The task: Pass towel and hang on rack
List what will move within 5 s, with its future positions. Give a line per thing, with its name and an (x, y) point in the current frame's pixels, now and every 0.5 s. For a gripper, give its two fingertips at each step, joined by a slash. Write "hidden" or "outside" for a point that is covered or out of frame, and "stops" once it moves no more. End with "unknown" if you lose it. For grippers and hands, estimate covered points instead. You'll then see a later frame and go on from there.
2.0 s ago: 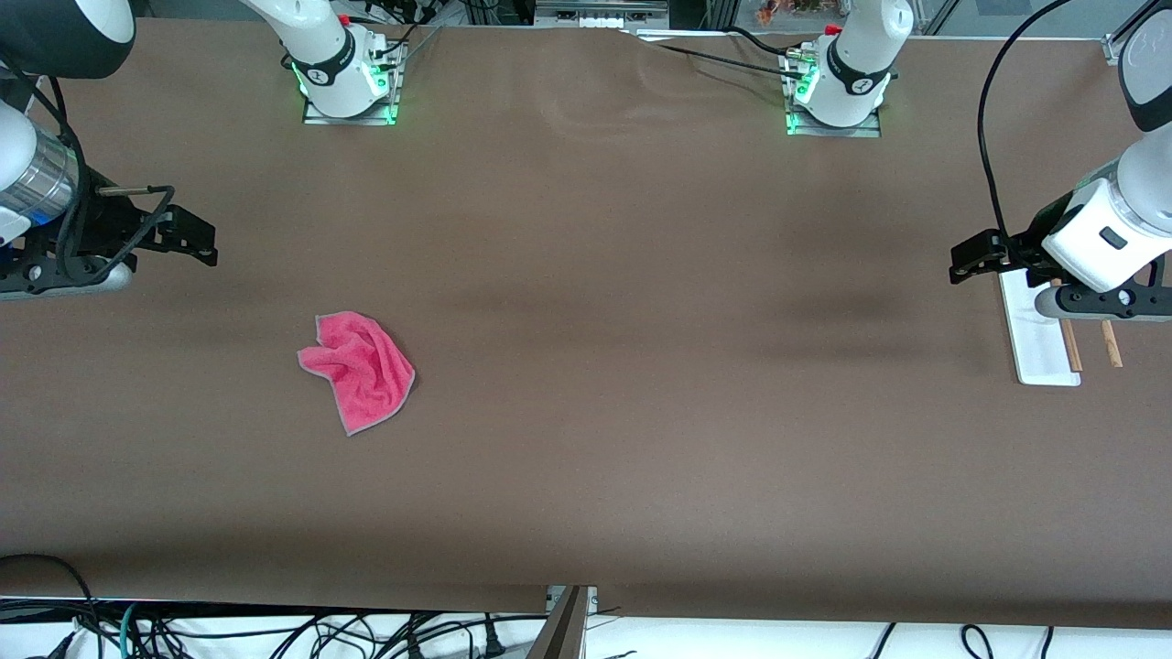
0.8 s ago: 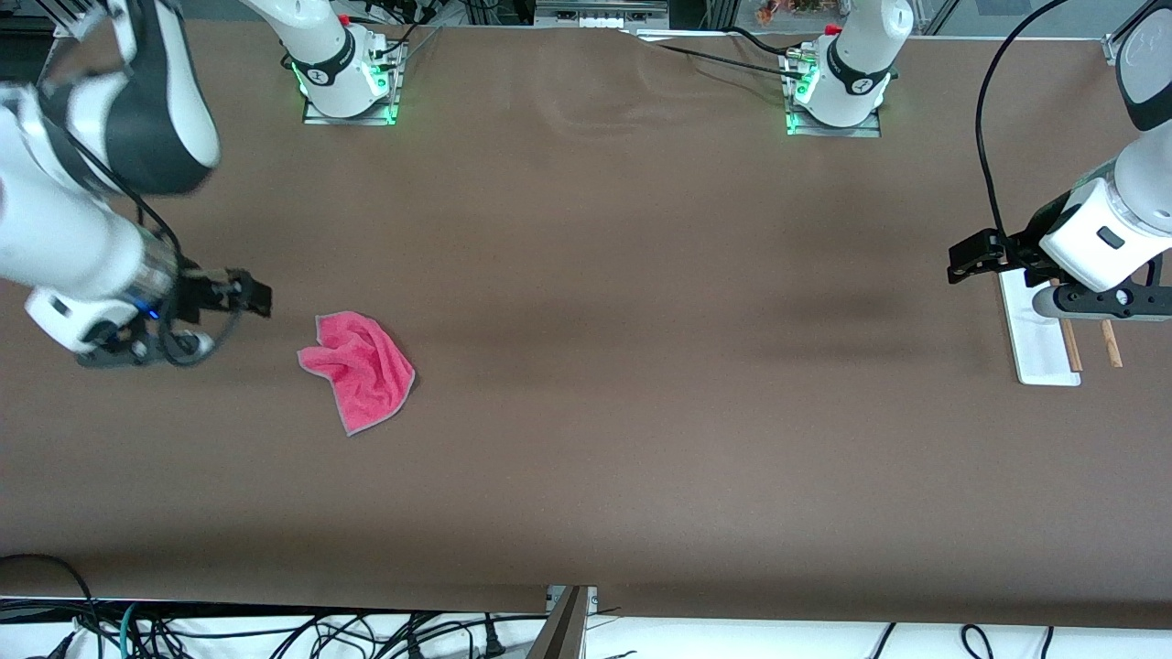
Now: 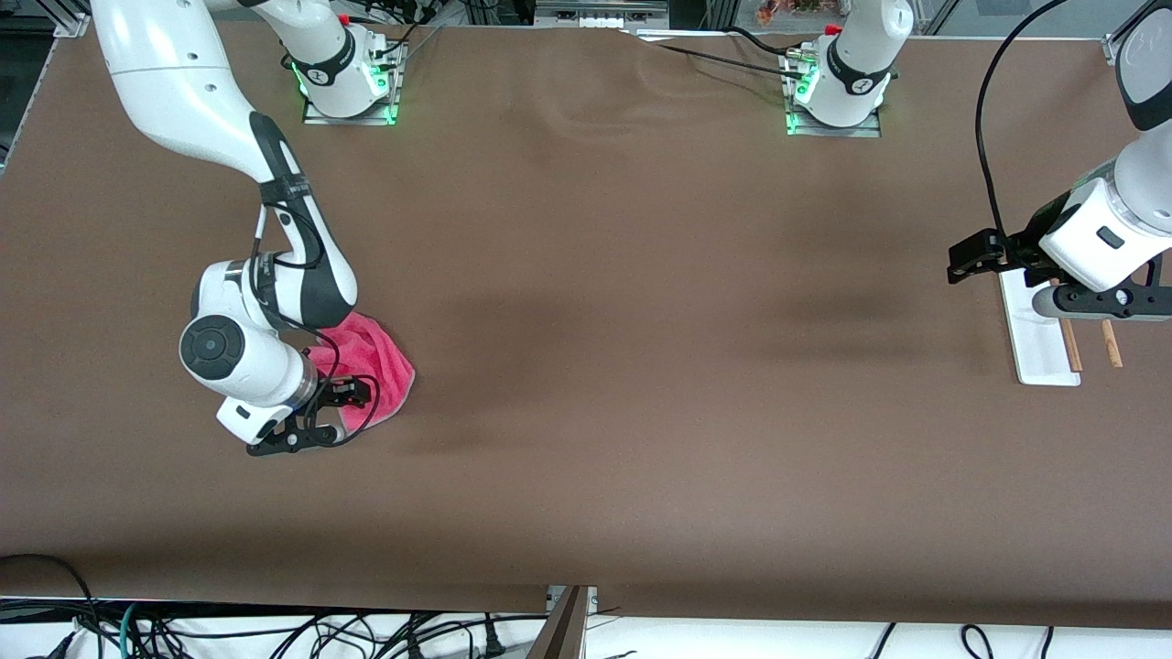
pink towel: (361, 372) (361, 372) (361, 372) (359, 373) (399, 378) (477, 377) (586, 342) (624, 328) (639, 328) (654, 328) (666, 326)
robot's left gripper: (952, 276)/(1022, 278) (950, 275)/(1021, 278) (949, 275)/(1019, 278) (951, 275)/(1021, 278) (952, 276)/(1022, 278) (954, 275)/(1024, 278) (908, 265)/(976, 274) (794, 242)/(852, 266) (783, 262)/(818, 306) (730, 269)/(739, 326) (684, 288)/(682, 349)
robot's right gripper: (309, 411)/(359, 403) (322, 420)/(367, 413) (338, 421)/(366, 417) (355, 420)/(356, 420) (390, 403)/(390, 403) (486, 362)/(487, 362) (574, 317)/(575, 318) (636, 302)/(637, 302) (663, 299)/(663, 300) (667, 300)/(667, 301) (678, 297)/(678, 298)

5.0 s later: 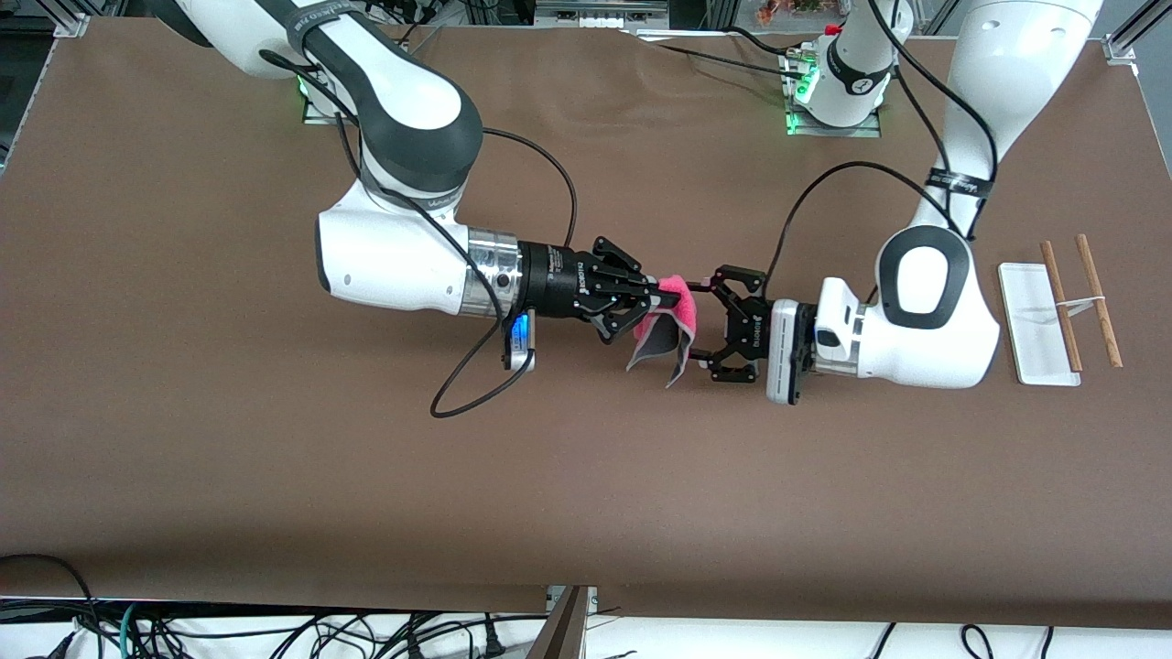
pink towel: (667, 326) (661, 317) (687, 323) (728, 333) (801, 350) (875, 365) (1020, 347) (1137, 311) (1121, 319) (1106, 328) (1100, 332)
robot's left gripper: (685, 288)/(683, 349) (650, 301)/(649, 338) (667, 329)/(667, 332) (718, 332)/(718, 335) (780, 345)/(780, 348) (880, 343)/(881, 345) (1049, 318)/(1050, 320) outside (1141, 294)/(1142, 296) (1118, 294)/(1121, 308) (1121, 278)/(1135, 328)
robot's right gripper: (677, 297)/(677, 298) (687, 293)/(687, 295) (686, 294)/(687, 295) (659, 297)/(664, 337) (557, 324)/(559, 393) (459, 294)/(480, 345) (328, 252)/(369, 272) (176, 251)/(240, 256) (157, 245)/(225, 250) (148, 245)/(217, 251) (140, 242)/(210, 248)

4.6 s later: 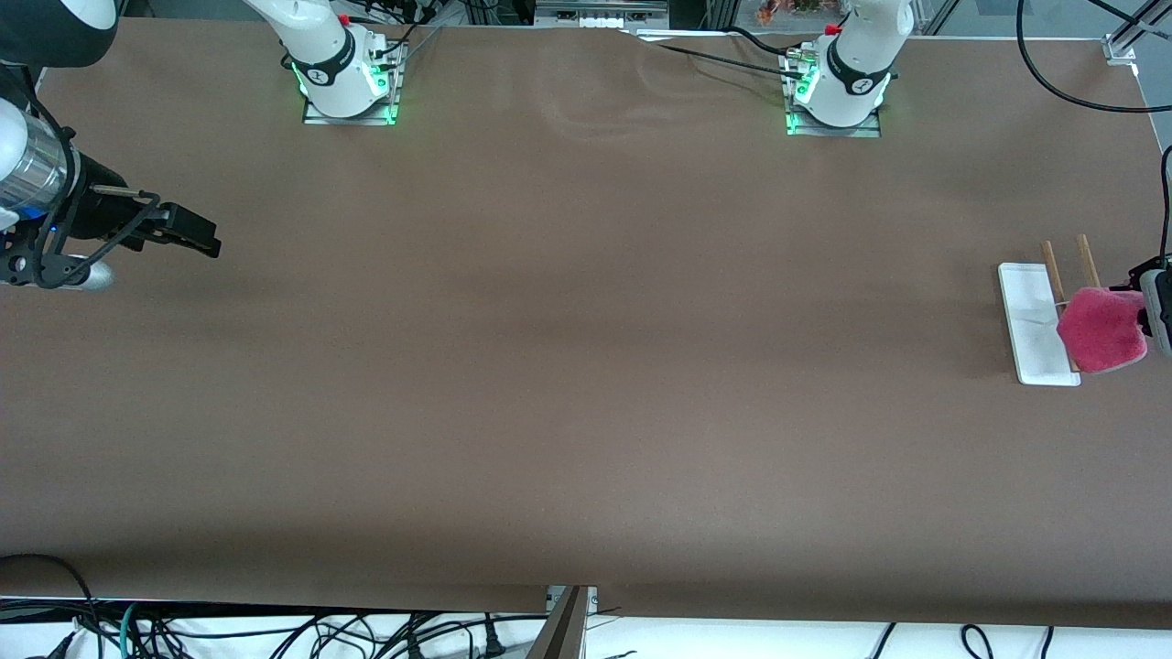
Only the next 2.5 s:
robot's left gripper: (1117, 290)/(1123, 314) (1123, 278)/(1137, 329) (1123, 279)/(1137, 332) (1150, 261)/outside (1119, 265)/outside (1082, 268)/(1158, 288)

